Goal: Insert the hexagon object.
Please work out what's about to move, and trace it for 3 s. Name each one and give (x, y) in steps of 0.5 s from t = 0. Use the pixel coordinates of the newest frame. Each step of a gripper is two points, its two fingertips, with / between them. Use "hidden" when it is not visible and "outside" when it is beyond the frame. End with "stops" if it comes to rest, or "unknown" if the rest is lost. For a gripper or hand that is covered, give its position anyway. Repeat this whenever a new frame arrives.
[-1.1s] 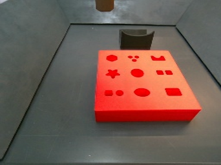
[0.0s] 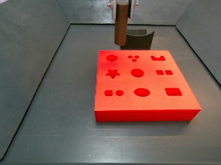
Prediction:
brown hexagon peg: (121, 24) (119, 30) (116, 37) (112, 41) (112, 43) (108, 50) (114, 56)
gripper: (128, 17)/(114, 18) (127, 25)/(114, 27) (122, 30)/(110, 33) (119, 36)/(107, 39) (115, 36)/(103, 40) (114, 44)/(103, 47) (119, 50)/(108, 53)

